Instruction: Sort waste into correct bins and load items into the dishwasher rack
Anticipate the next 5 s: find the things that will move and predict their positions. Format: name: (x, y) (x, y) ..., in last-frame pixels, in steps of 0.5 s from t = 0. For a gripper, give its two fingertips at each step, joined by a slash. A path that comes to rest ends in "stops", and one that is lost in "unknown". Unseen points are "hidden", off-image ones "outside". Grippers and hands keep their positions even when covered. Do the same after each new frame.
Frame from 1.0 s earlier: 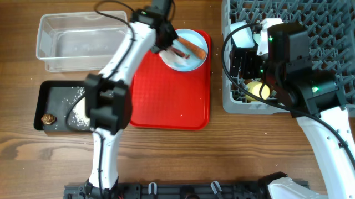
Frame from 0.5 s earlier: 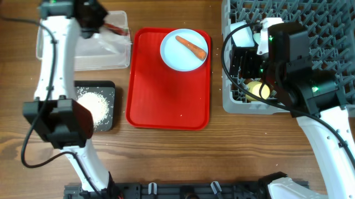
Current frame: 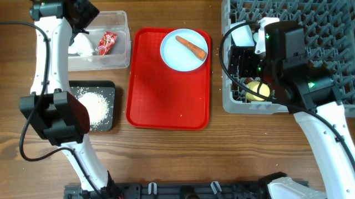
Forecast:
orange carrot: (192, 48) (192, 48) (190, 55) (159, 52) (75, 98) (83, 108) stops
light blue plate: (184, 50) (184, 50) (184, 51) (182, 55) (182, 55) (182, 55) (182, 55) (172, 74) hidden hidden (306, 43)
robot's left gripper: (71, 34)/(90, 13) (176, 42)/(196, 34) (179, 55)/(192, 49) (158, 51)/(164, 50) (74, 104)/(79, 101) (68, 105)/(81, 93) (106, 74)/(130, 65) (108, 76)/(134, 67) (108, 74)/(135, 64) stops
robot's right gripper: (229, 53)/(262, 53) (230, 56)/(262, 56) (230, 62)/(263, 61) (230, 63)/(263, 62) (228, 63)/(260, 62) (190, 46)/(213, 38) (185, 70)/(203, 69) (195, 70)/(195, 70) (322, 5)/(323, 5) (329, 26)/(339, 25) outside

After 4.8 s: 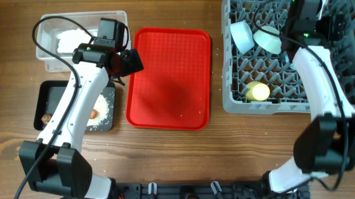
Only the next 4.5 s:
robot's left gripper: (108, 74)/(135, 64) (108, 74)/(135, 64) (108, 74)/(135, 64) (108, 74)/(135, 64) (108, 74)/(135, 64) (120, 74)/(146, 71) (110, 102)/(135, 101) (98, 107)/(124, 106) stops
robot's right gripper: (313, 20)/(347, 20) outside/(294, 2) (253, 75)/(281, 77) (247, 103)/(273, 101) stops

